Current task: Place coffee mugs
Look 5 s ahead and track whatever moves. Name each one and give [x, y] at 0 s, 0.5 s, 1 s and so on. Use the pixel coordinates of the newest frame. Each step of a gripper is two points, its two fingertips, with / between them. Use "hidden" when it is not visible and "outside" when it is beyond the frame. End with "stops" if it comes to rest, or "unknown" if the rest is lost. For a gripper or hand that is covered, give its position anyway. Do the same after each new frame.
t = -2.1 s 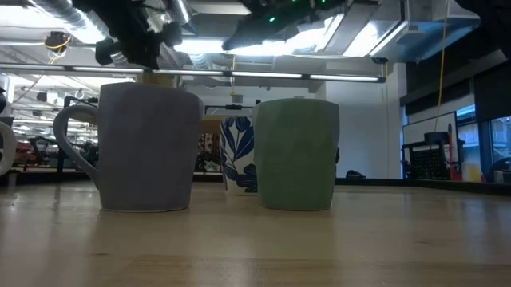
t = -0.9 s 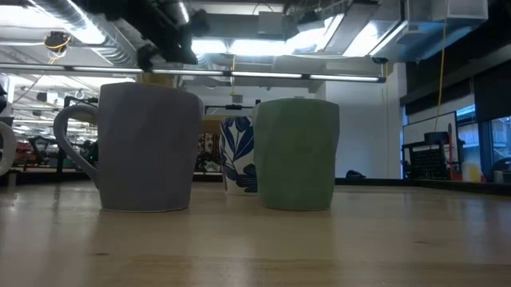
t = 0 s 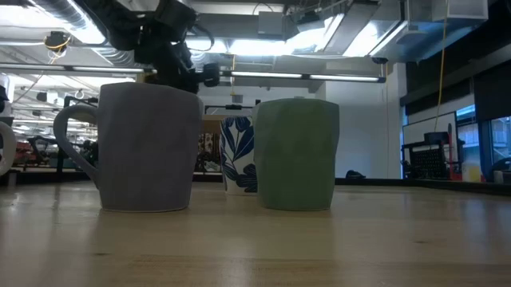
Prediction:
yellow mug: [157, 93] [151, 94] [145, 95] [139, 96] stops
robot's left gripper: [196, 98]/[196, 98] [184, 99]/[184, 99] [170, 94]/[170, 94] [164, 100]/[164, 100] [158, 102]/[158, 102] [171, 105]/[171, 105] [185, 16]/[185, 11] outside outside outside outside

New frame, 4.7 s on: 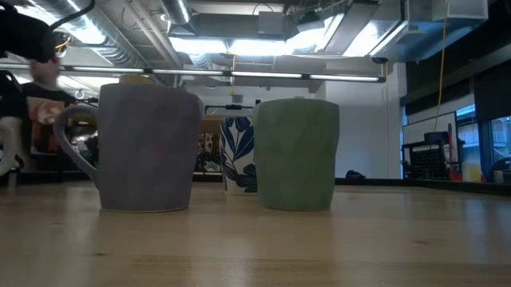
white mug: [2, 148] [0, 147] [19, 111] [43, 74] [85, 35] [106, 36] [115, 50] [124, 63] [126, 70] [123, 73] [118, 77]
robot's left gripper: outside outside outside [36, 95]/[38, 94] [68, 57]/[69, 56] [82, 57]/[84, 57] [108, 56]/[109, 56] [110, 69]/[112, 70] [109, 74]/[110, 74] [108, 75]/[109, 75] [104, 82]/[105, 82]

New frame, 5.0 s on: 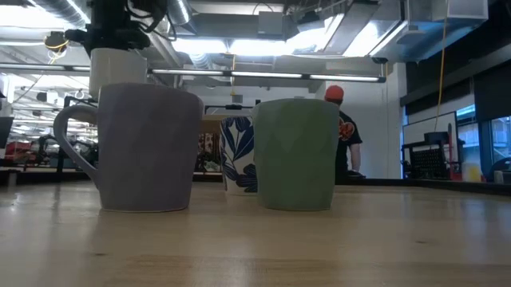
white mug: [118, 77] [116, 81] [112, 85] [112, 89] [113, 91] [114, 92] [111, 93] [107, 96] stops
robot's left gripper: [104, 82]/[105, 82] [102, 85]/[103, 85] [96, 87]/[97, 87] [99, 89]/[100, 89] [97, 89]/[98, 89] [99, 89]/[100, 90] [96, 93]/[97, 94] [91, 93]/[94, 94] [88, 91]/[93, 93] [90, 86]/[99, 89] [88, 75]/[98, 76]

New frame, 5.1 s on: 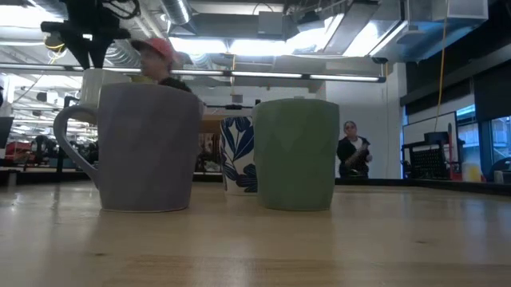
blue floral mug: [248, 155] [248, 155] [248, 155] [248, 155] [248, 155] [248, 155] [248, 154] [238, 142] [225, 106] [208, 79] [200, 74]
robot's left gripper: [89, 71]/[99, 73] [116, 42]/[124, 36] outside [213, 6]/outside [234, 94]/[241, 88] [231, 135]/[240, 132] [234, 135]/[235, 135] [218, 125]/[218, 124] [210, 89]/[210, 89] [192, 71]/[193, 71] [192, 54]/[192, 54]
robot's right gripper: outside [293, 7]/[291, 8] [321, 60]/[317, 62] [333, 55]/[330, 57] [350, 32]/[348, 33] [352, 29]/[349, 30] [354, 29]/[351, 30] [352, 29]/[349, 30] [349, 28]/[345, 29] [344, 26]/[340, 26] [342, 26]/[339, 26]

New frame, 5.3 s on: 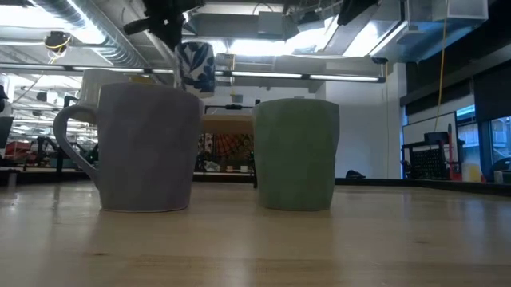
blue floral mug: [195, 70] [189, 80] [184, 89] stops
robot's left gripper: [181, 56]/[181, 56] [175, 76]/[175, 76] [171, 78]/[174, 78] [176, 68]/[182, 67] [205, 37]/[205, 37] [189, 81]/[189, 81] [181, 93]/[181, 93] [177, 93]/[177, 93] [186, 75]/[186, 75] [176, 12]/[176, 12] [166, 0]/[166, 0]
robot's right gripper: [342, 26]/[339, 26] [342, 26]/[339, 26] [342, 26]/[339, 26] [342, 26]/[339, 26] [342, 26]/[338, 26] [340, 25]/[337, 25] [340, 25]/[337, 25] [339, 25]/[336, 25] [309, 26]/[307, 26] [243, 50]/[243, 50] [205, 65]/[205, 65]

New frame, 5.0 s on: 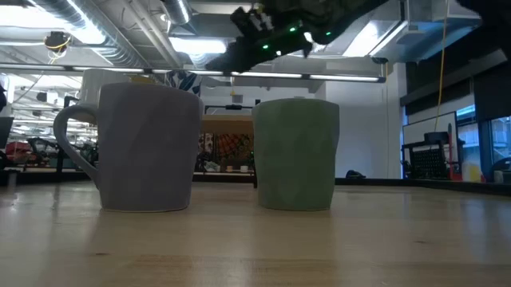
blue floral mug: [183, 92] [183, 92] [182, 92] [181, 92] [181, 93] [181, 93] [180, 94] [178, 94] [174, 95] stops
robot's left gripper: [166, 0]/[166, 0] [166, 1]/[166, 1] [167, 1]/[167, 1] [167, 1]/[167, 1] [168, 22]/[168, 22] [205, 59]/[205, 59] [199, 77]/[199, 77] [190, 84]/[190, 84] [184, 88]/[184, 88] [182, 90]/[182, 90] [201, 63]/[201, 63]
robot's right gripper: [205, 65]/[205, 65] [184, 74]/[184, 74] [183, 87]/[183, 87] [186, 80]/[186, 80] [205, 70]/[205, 70] [247, 20]/[247, 20] [256, 20]/[256, 20] stops

